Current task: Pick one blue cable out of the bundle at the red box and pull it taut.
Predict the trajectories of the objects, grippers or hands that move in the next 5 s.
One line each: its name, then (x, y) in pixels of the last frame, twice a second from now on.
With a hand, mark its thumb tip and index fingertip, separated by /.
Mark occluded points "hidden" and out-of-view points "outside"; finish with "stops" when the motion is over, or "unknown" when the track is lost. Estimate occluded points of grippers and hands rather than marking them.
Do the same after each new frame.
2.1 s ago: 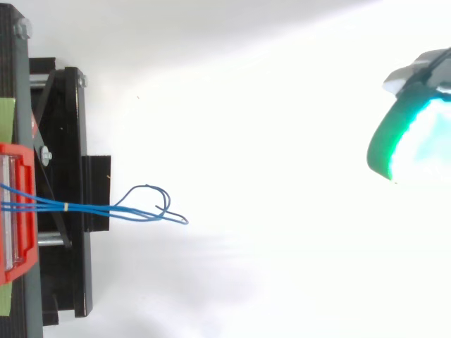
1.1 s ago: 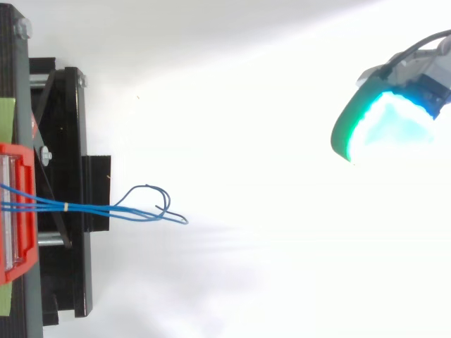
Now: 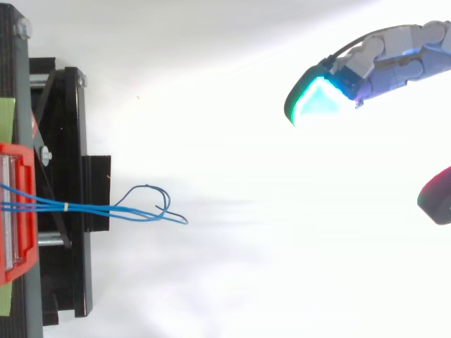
robot hand: (419, 194)/(297, 130) (397, 143)/(299, 65) (328, 110)/(276, 41) (300, 96)/(264, 26) (250, 137)/(216, 67) (186, 209)/(148, 139) (165, 246)/(124, 178) (153, 267)/(113, 204) (135, 259)/(106, 209) (119, 259)/(98, 214) (103, 261)/(90, 219)

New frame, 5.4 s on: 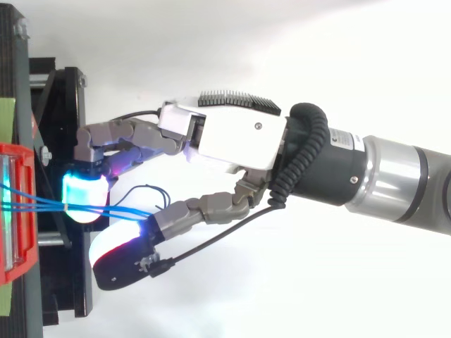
blue cable bundle: (95, 209) (98, 211) (101, 213) (103, 212) (105, 213) (104, 210) (104, 209) (106, 208) (112, 203) (118, 190) (124, 179)
robot hand: (90, 262)/(84, 223) (79, 257)/(76, 224) (68, 251)/(68, 225) (62, 242)/(65, 223) (54, 243)/(61, 223) (53, 230)/(66, 220) (55, 230)/(67, 221) (63, 229)/(76, 221) (81, 224)/(98, 216) (82, 213)/(102, 204) (98, 206)/(115, 193)

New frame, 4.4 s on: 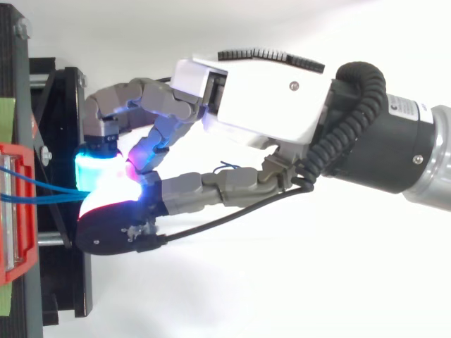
blue cable bundle: (116, 193) (123, 180) (125, 178) (125, 180) (125, 184) stops
robot hand: (79, 214)/(99, 207) (96, 206)/(113, 193) (105, 204)/(122, 192) (87, 200)/(107, 196) (91, 232)/(106, 201) (83, 207)/(106, 199) (79, 193)/(107, 198) (77, 201)/(107, 198) (80, 217)/(106, 199) (83, 212)/(106, 200) (84, 205)/(107, 199)

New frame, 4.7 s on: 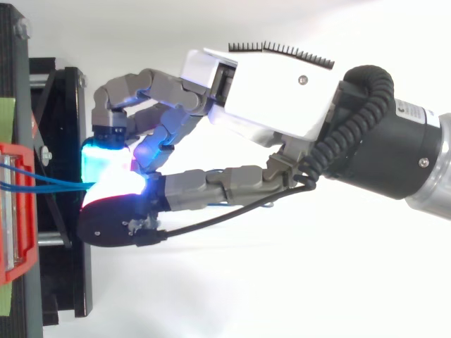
robot hand: (82, 205)/(106, 199) (85, 205)/(108, 199) (87, 206)/(111, 199) (90, 209)/(113, 198) (93, 212)/(116, 198) (94, 212)/(117, 197) (91, 213)/(117, 196) (88, 209)/(117, 195) (83, 190)/(117, 194) (81, 206)/(117, 194) (88, 195)/(117, 195)

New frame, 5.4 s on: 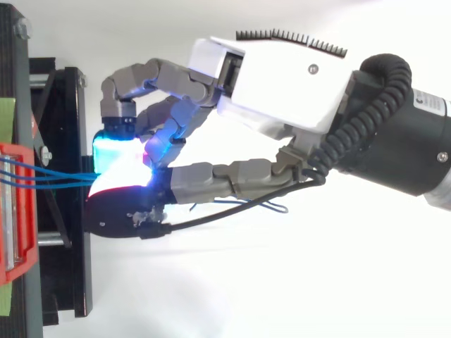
robot hand: (89, 194)/(118, 193) (90, 195)/(118, 192) (94, 210)/(119, 191) (93, 219)/(118, 192) (93, 213)/(118, 192) (93, 207)/(118, 192) (92, 202)/(118, 192) (102, 227)/(118, 192) (94, 208)/(118, 192) (95, 206)/(119, 192) (98, 216)/(119, 192)

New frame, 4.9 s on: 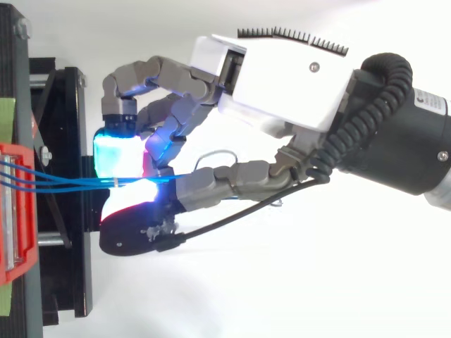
robot hand: (101, 218)/(119, 192) (91, 211)/(118, 192) (93, 207)/(119, 193) (95, 204)/(119, 193) (96, 208)/(118, 193) (96, 208)/(119, 193) (93, 204)/(118, 193) (90, 200)/(118, 192) (90, 200)/(117, 192) (92, 205)/(116, 193) (94, 210)/(115, 193)

